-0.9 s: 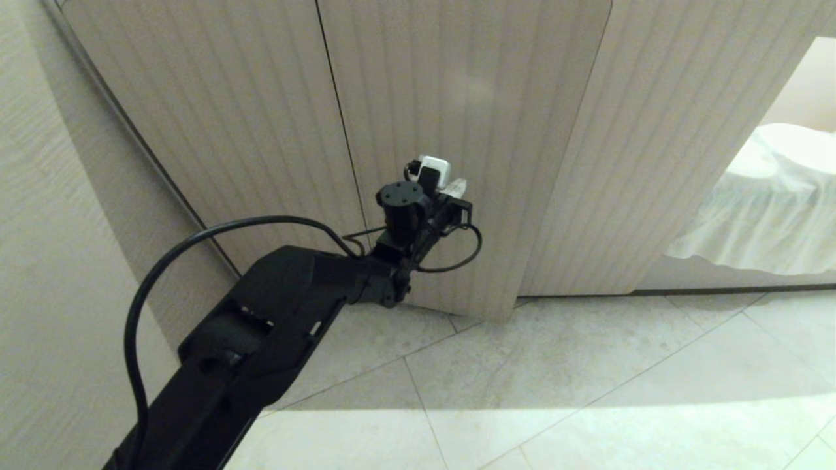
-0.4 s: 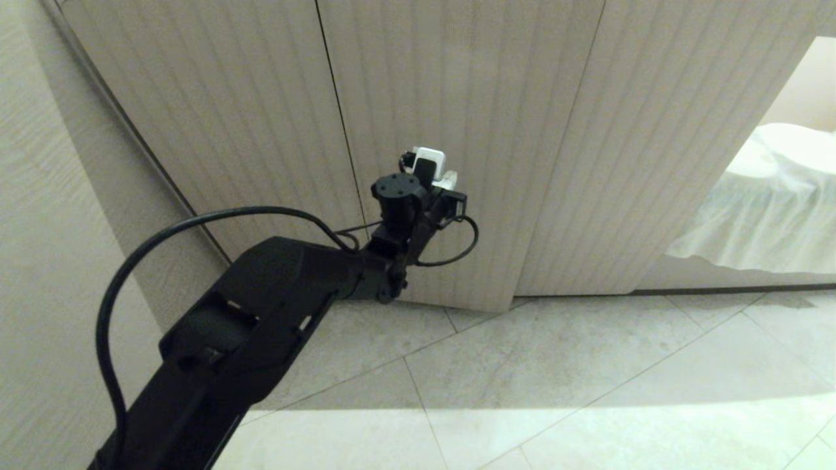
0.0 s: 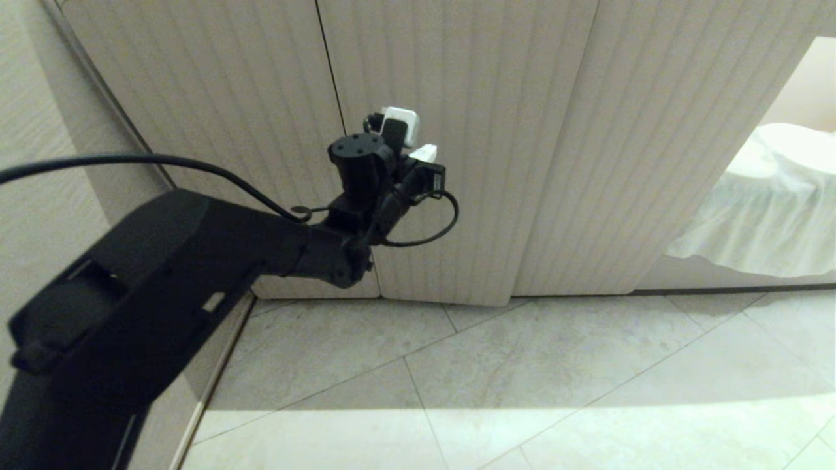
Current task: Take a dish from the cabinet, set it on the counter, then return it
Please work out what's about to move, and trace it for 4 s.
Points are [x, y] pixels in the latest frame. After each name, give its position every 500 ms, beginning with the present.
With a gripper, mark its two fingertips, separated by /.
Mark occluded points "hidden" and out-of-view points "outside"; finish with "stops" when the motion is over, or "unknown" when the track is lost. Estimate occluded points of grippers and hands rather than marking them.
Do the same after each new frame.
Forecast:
robot's left gripper: [423, 147]/[425, 147] [340, 112]/[342, 113] [182, 149]/[185, 149] [101, 268]/[104, 269] [71, 405]/[74, 406] outside outside stops

